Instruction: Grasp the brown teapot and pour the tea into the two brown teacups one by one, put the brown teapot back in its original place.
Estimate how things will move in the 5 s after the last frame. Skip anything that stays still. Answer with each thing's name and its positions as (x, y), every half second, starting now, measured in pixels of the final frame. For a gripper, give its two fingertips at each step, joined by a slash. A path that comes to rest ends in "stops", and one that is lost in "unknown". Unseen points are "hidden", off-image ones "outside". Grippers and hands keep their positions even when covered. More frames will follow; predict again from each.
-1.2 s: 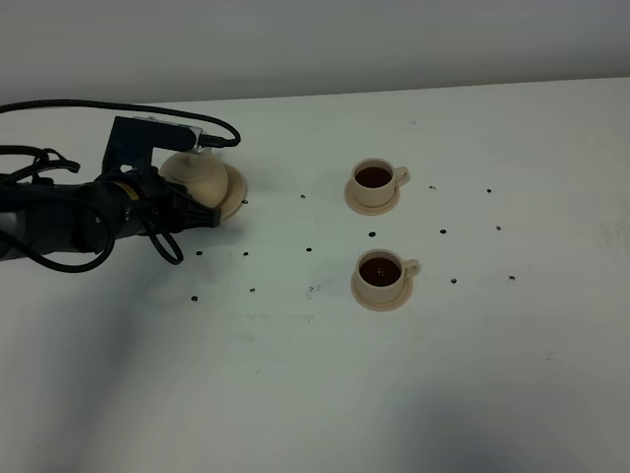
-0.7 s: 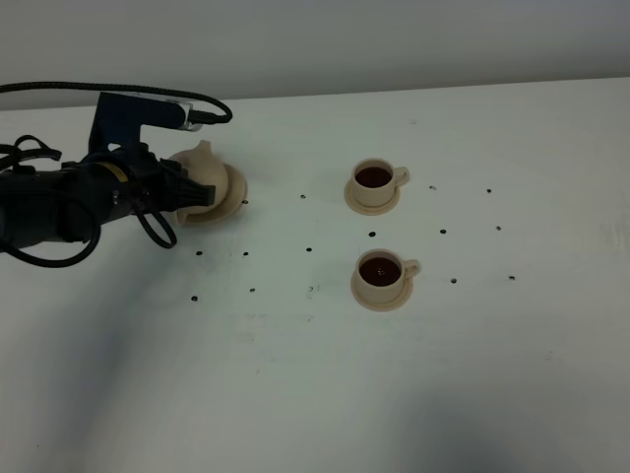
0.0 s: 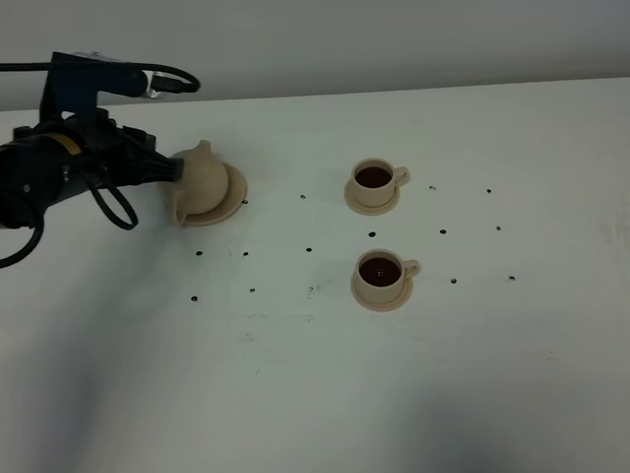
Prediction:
black robot gripper: (180, 174)/(181, 163) (37, 142)/(34, 127) (4, 137)/(1, 120) outside outside outside outside outside outside outside outside

